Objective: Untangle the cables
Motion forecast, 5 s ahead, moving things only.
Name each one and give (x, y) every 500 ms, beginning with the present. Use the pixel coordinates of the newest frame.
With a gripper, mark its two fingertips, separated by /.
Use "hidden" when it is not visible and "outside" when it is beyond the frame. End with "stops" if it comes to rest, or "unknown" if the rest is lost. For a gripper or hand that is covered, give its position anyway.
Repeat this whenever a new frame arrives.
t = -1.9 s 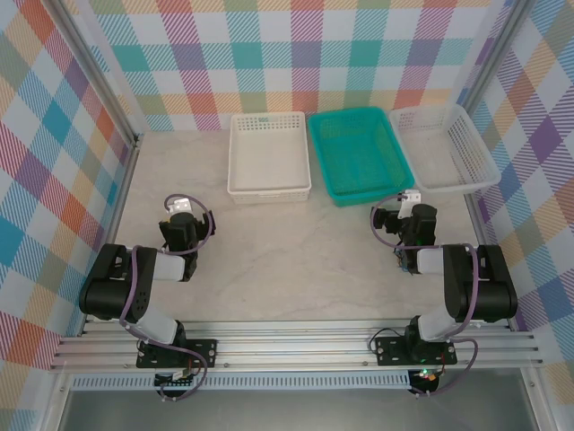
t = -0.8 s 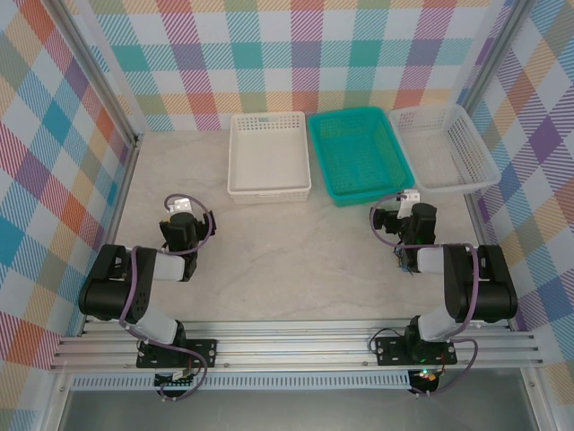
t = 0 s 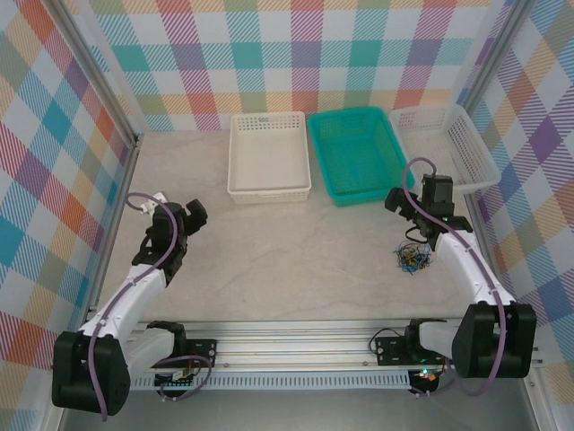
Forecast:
tangled multicolored cable bundle: (413, 258) (413, 258) (411, 259) (394, 254) (356, 244) (335, 234) (326, 233) (324, 232) (324, 232) (341, 238) (358, 245)
orange cable: (412, 257) (412, 257) (411, 258) (394, 253) (356, 244) (335, 233) (326, 232) (323, 231) (323, 231) (326, 237) (324, 242)
black cable: (410, 256) (410, 256) (408, 257) (392, 251) (354, 242) (332, 231) (323, 230) (320, 229) (319, 229) (327, 233) (329, 239)
blue cable: (410, 260) (410, 260) (407, 261) (390, 257) (353, 248) (330, 238) (321, 236) (319, 235) (319, 234) (333, 239) (342, 244)
robot's left gripper: (166, 222)/(194, 205) (189, 222)/(212, 206) (193, 224)/(216, 209) (212, 229)/(233, 213) (256, 236)/(276, 220) (290, 233)/(303, 221) (306, 237)/(314, 233) (308, 234)/(314, 232) (311, 231)/(311, 231) (297, 231)/(298, 231) (280, 235)/(281, 235)
robot's right gripper: (395, 197)/(424, 210) (402, 235)/(429, 254) (411, 251)/(422, 262) (400, 251)/(401, 252) (356, 240)/(357, 241) (334, 229)/(334, 230) (324, 229)/(325, 230) (323, 227)/(323, 228) (324, 226)/(325, 227) (342, 232)/(342, 233) (362, 243)/(366, 246)

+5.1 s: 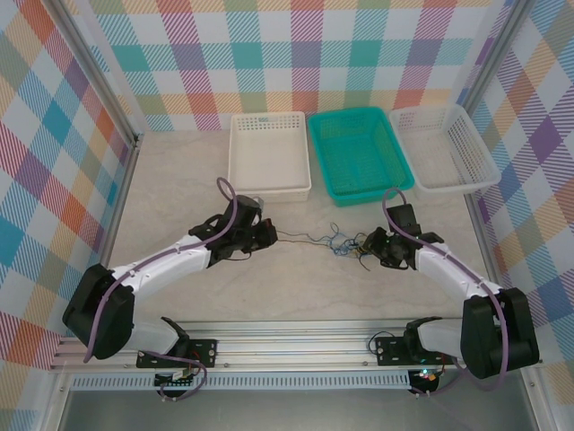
tangled multicolored cable bundle: (361, 246) (329, 247) (328, 248) (328, 248) (329, 244) (335, 240) (334, 240) (352, 253) (357, 256) stops
orange cable: (323, 243) (313, 237) (314, 238) (313, 239) (311, 237) (307, 233) (289, 233) (233, 238) (225, 233) (231, 225) (243, 207)
black cable: (329, 241) (311, 247) (312, 247) (312, 245) (321, 232) (340, 225) (355, 229) (387, 242) (394, 250) (394, 256) (394, 258)
blue cable: (343, 244) (311, 254) (311, 255) (310, 254) (317, 245) (326, 236) (333, 239) (367, 256) (376, 260) stops
robot's left gripper: (274, 234)/(274, 234) (286, 225)/(286, 225) (292, 225)/(293, 224) (293, 225)/(293, 225) (289, 231)/(289, 231) (268, 228)/(268, 228) (232, 225)/(233, 225) (186, 231)/(187, 230) (201, 227)/(201, 227) (213, 201)/(213, 200) (234, 164)/(234, 164)
robot's right gripper: (368, 245)/(375, 250) (340, 225)/(362, 228) (301, 241)/(314, 233) (298, 230)/(299, 229) (320, 219)/(320, 219) (365, 218)/(366, 218) (392, 232)/(393, 232) (424, 243)/(425, 243) (401, 230)/(424, 250) (405, 219)/(427, 240) (380, 210)/(397, 224)

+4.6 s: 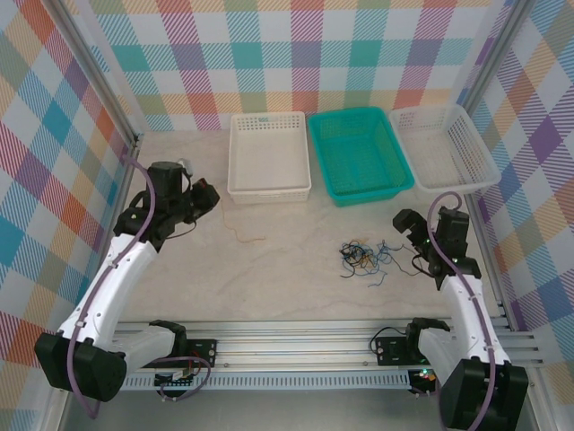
tangled multicolored cable bundle: (357, 256) (357, 256) (357, 256) (357, 256) (357, 256) (357, 256) (357, 256) (357, 256) (357, 256) (352, 260) (325, 263)
orange cable: (232, 224) (245, 203) (258, 183) (271, 163) (268, 167) (265, 172) stops
black cable: (394, 258) (394, 258) (394, 258) (394, 258) (394, 258) (394, 258) (394, 258) (394, 258) (394, 258) (386, 266) (360, 268)
blue cable: (378, 260) (378, 260) (378, 260) (378, 260) (378, 260) (378, 260) (378, 260) (378, 260) (378, 260) (368, 264) (340, 265)
robot's left gripper: (216, 194)/(216, 194) (238, 160)/(238, 159) (248, 117)/(249, 117) (259, 129)/(260, 129) (247, 152)/(267, 146) (253, 159)/(280, 153) (279, 182)/(307, 180) (317, 220)/(344, 226) (352, 240)/(378, 257) (355, 252)/(360, 256) (324, 257)/(326, 258)
robot's right gripper: (400, 217)/(421, 238) (378, 211)/(394, 224) (374, 214)/(391, 225) (373, 218)/(391, 229) (381, 223)/(402, 240) (387, 232)/(410, 251) (387, 238)/(406, 254) (400, 237)/(416, 255) (398, 233)/(416, 256) (391, 231)/(411, 253) (374, 225)/(395, 244)

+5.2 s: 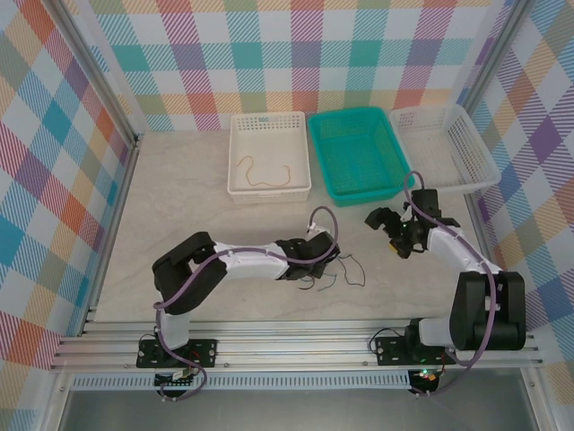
tangled multicolored cable bundle: (309, 263) (293, 249) (285, 234) (285, 224) (290, 216) (294, 212) (297, 211) (295, 212) (288, 218) (278, 232) (268, 247)
black cable: (345, 268) (324, 258) (307, 242) (301, 231) (305, 223) (310, 218) (313, 216) (315, 216) (319, 218) (327, 224) (335, 230)
blue cable: (325, 265) (312, 253) (304, 238) (301, 227) (304, 218) (308, 214) (311, 214) (309, 215) (307, 220) (312, 227) (317, 234)
robot's left gripper: (311, 255)/(314, 256) (297, 241)/(300, 242) (291, 224)/(293, 225) (284, 215)/(286, 215) (293, 206)/(294, 206) (297, 201)/(299, 201) (301, 204)/(302, 204) (304, 200)/(305, 199) (291, 206)/(293, 205) (281, 226)/(283, 225) (273, 237)/(275, 237)
robot's right gripper: (368, 224)/(387, 244) (356, 218)/(375, 233) (339, 228)/(354, 234) (317, 246)/(330, 245) (309, 231)/(322, 230) (308, 220)/(319, 221) (313, 221)/(324, 222) (316, 220)/(321, 221) (346, 221)/(346, 221) (369, 220)/(369, 220) (389, 219)/(390, 220)

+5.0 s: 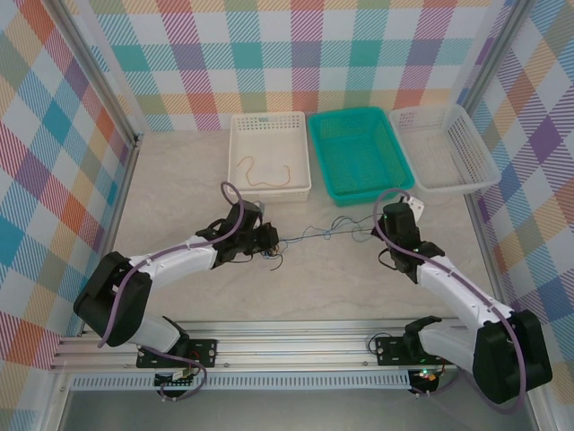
tangled multicolored cable bundle: (268, 247) (266, 250) (265, 253) (265, 253) (265, 253) (266, 254) (267, 255) (264, 257) (257, 261) stops
black cable: (335, 230) (334, 227) (333, 225) (331, 223) (334, 218) (355, 208) (380, 188) (401, 169) (426, 119) (385, 117) (372, 148)
blue cable: (317, 234) (312, 235) (308, 237) (302, 239) (303, 238) (309, 252) (306, 257) (299, 253) (300, 262) (294, 259) (294, 259)
robot's left gripper: (273, 237)/(275, 237) (252, 242)/(262, 240) (262, 229)/(289, 231) (319, 199)/(341, 212) (332, 204)/(350, 215) (315, 250)/(323, 253) (311, 248)/(320, 251) (297, 248)/(305, 251) (288, 248)/(301, 251) (282, 238)/(303, 241) (273, 232)/(300, 233)
robot's right gripper: (390, 219)/(390, 220) (398, 215)/(398, 215) (369, 206)/(369, 206) (357, 206)/(357, 206) (356, 202)/(356, 202) (384, 176)/(385, 176) (431, 137)/(432, 137) (466, 110)/(466, 110) (449, 78)/(449, 78) (426, 56)/(427, 56) (406, 82)/(406, 82)

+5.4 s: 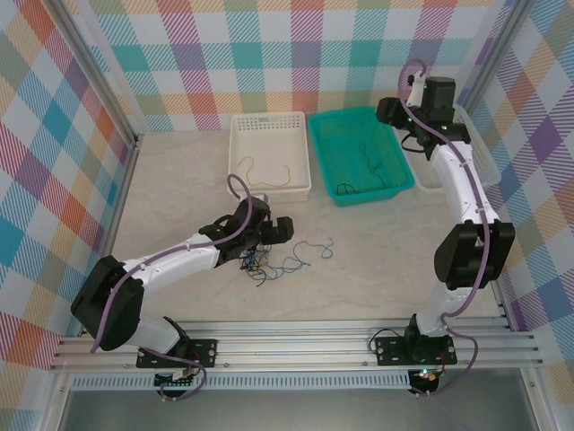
tangled multicolored cable bundle: (256, 262) (256, 262) (266, 263) (276, 263) stops
blue cable: (294, 259) (294, 259) (299, 263) (305, 267) (304, 268) (303, 268) (303, 268) (303, 268) (303, 263) (303, 257) (304, 252)
robot's left gripper: (257, 228)/(286, 225) (234, 242)/(265, 232) (245, 254)/(274, 244) (275, 252)/(303, 243) (264, 247)/(294, 237) (258, 255)/(287, 245) (254, 251)/(284, 241) (265, 239)/(294, 239) (263, 231)/(293, 233) (272, 227)/(300, 233) (283, 218)/(310, 229)
robot's right gripper: (381, 107)/(399, 110) (372, 131)/(402, 137) (363, 183)/(390, 191) (338, 211)/(362, 214) (320, 234)/(342, 237) (322, 244)/(341, 247) (321, 249)/(336, 251) (326, 249)/(332, 249) (328, 238)/(328, 238) (324, 223)/(324, 223) (325, 212)/(326, 212)

